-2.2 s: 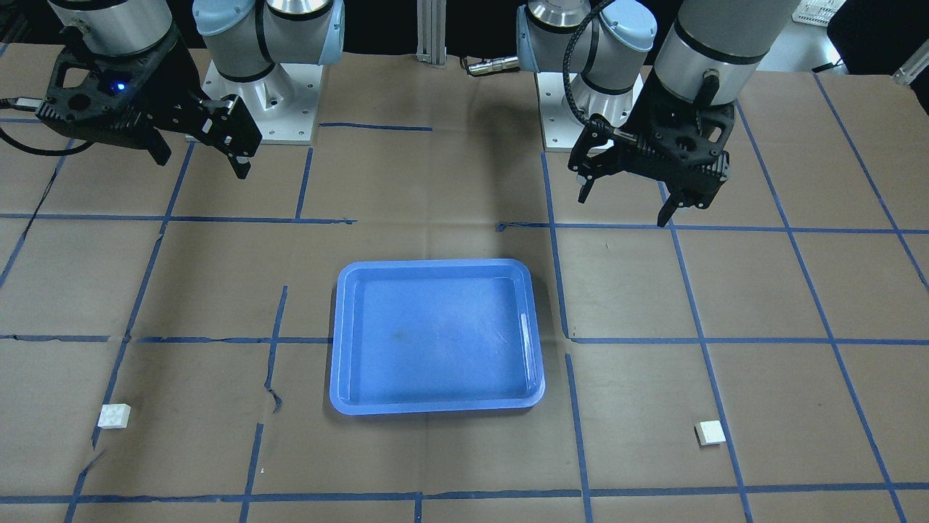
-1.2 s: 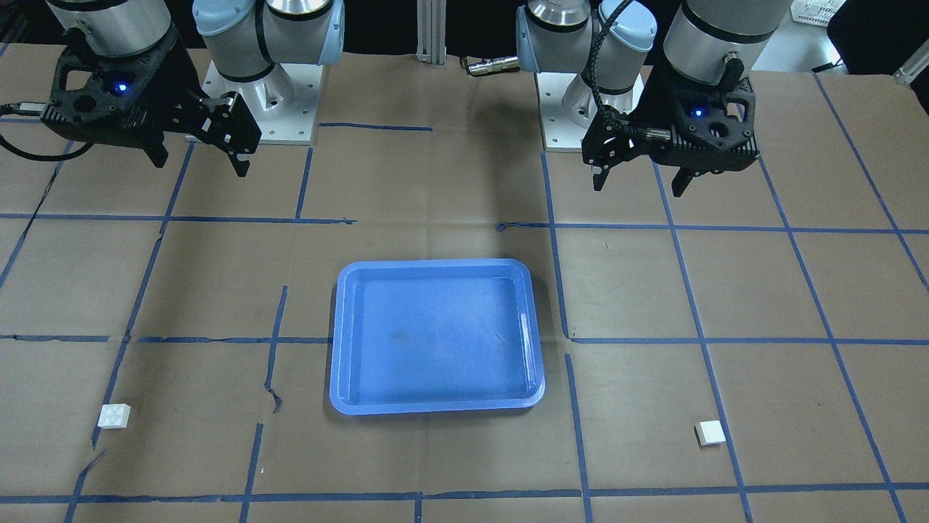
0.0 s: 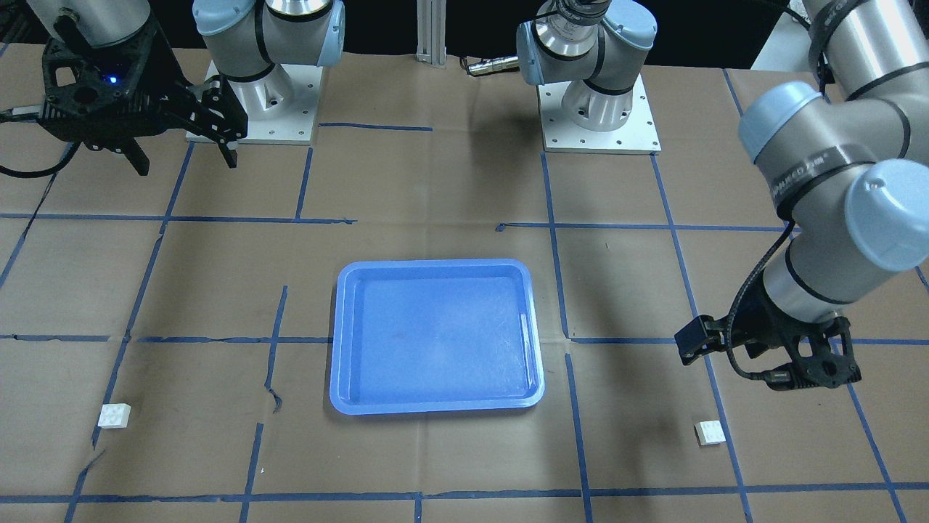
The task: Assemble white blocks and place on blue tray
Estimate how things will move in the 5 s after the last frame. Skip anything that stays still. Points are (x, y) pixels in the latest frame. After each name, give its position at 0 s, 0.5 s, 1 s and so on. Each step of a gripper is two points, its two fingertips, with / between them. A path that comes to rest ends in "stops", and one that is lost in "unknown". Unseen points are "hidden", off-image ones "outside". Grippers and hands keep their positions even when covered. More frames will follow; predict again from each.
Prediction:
small white block: (710, 433) (710, 433) (710, 433) (710, 433) (704, 427) (700, 423) hidden hidden (480, 339) (459, 345) (444, 349)
robot's left gripper: (747, 353)/(686, 359) (749, 407)/(693, 415) (741, 429)/(689, 436) (722, 431)/(691, 436) (714, 427)/(695, 430) (681, 410)/(660, 407) (603, 379)/(585, 364) (524, 351)/(518, 331) (474, 350)/(473, 331) (450, 355)/(451, 337) (443, 359)/(446, 326)
robot's right gripper: (231, 165)/(151, 174) (202, 159)/(127, 197) (106, 181)/(49, 238) (15, 240)/outside outside (11, 359)/outside (50, 384)/(25, 450) (92, 382)/(70, 442) (109, 383)/(89, 441) (115, 383)/(97, 440) (120, 386)/(106, 434)

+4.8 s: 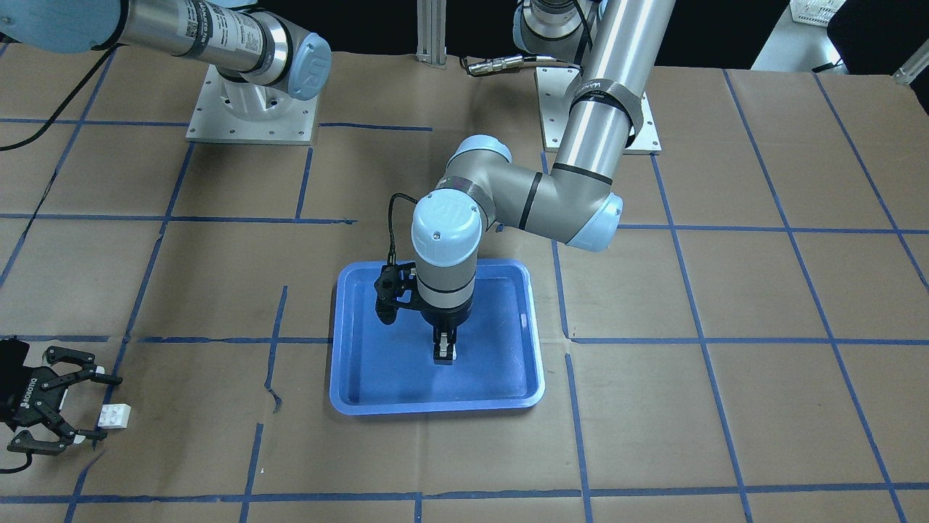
small white block: (115, 415) (108, 411) (102, 407) (103, 391) (119, 354) (205, 336) (274, 344) (347, 346) (374, 348) (402, 351) (412, 353)
robot's left gripper: (444, 355)/(445, 331) (443, 365)/(446, 316) (466, 352)/(458, 302) (530, 298)/(506, 246) (600, 248)/(548, 207) (633, 193)/(564, 177) (657, 179)/(587, 178) (678, 184)/(613, 186) stops
robot's right gripper: (119, 382)/(102, 438) (122, 396)/(114, 424) (116, 399)/(109, 421) (98, 386)/(89, 410) (127, 345)/(120, 368) (206, 325)/(202, 348) (276, 334)/(273, 356) (353, 336)/(351, 356) (408, 336)/(406, 356) (416, 343)/(413, 363) (416, 345)/(413, 365)

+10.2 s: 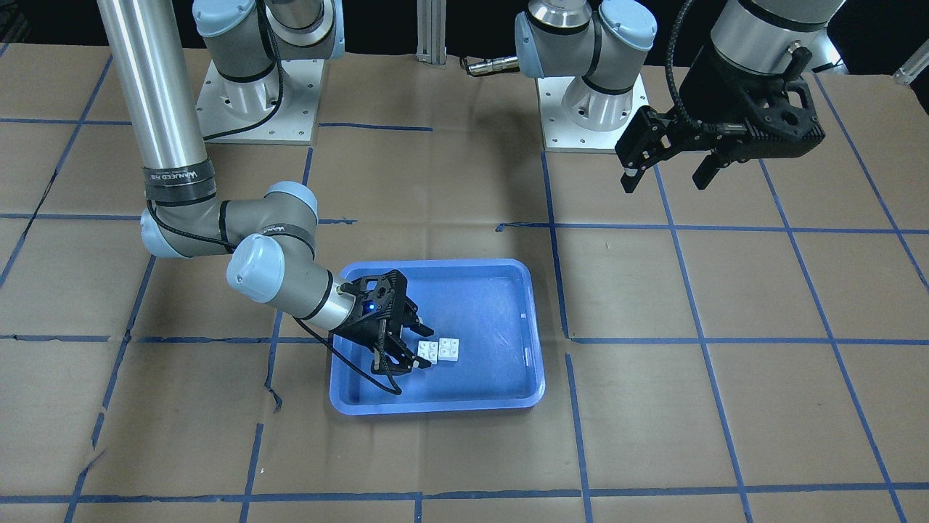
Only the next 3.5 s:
robot's right gripper: (432, 336)/(429, 364) (426, 326)/(419, 374) (405, 311)/(390, 362) (368, 293)/(336, 345) (319, 270)/(262, 313) (237, 204)/(157, 223) (227, 145)/(143, 143) (247, 147)/(166, 144)

